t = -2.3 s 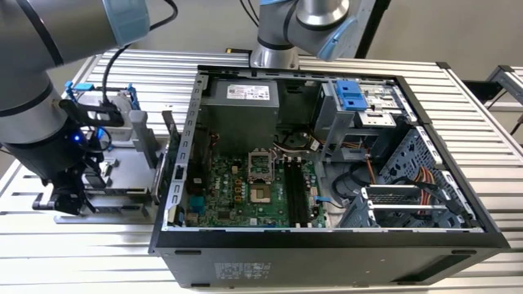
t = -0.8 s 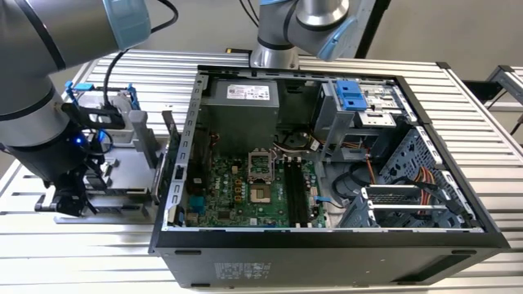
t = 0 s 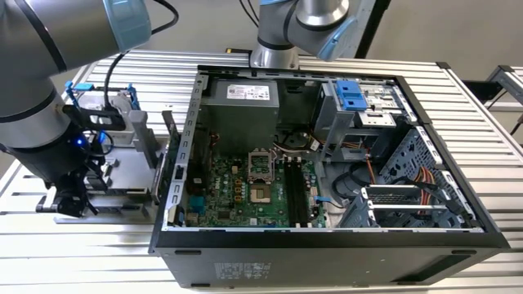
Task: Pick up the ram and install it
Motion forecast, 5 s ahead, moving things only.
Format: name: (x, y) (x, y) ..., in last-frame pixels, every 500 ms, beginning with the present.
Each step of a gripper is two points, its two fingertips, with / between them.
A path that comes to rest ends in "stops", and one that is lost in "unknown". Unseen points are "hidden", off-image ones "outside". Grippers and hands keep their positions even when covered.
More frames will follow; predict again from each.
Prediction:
gripper: (102, 177)/(83, 222) (102, 177)/(83, 223) (103, 178)/(84, 224) (104, 180)/(85, 225) (105, 181)/(87, 226) (106, 182)/(88, 227) stops

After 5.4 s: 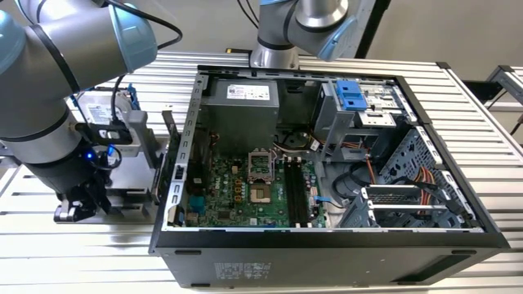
gripper: (108, 185)/(91, 230) (108, 185)/(91, 230) (103, 210)/(103, 210) stops

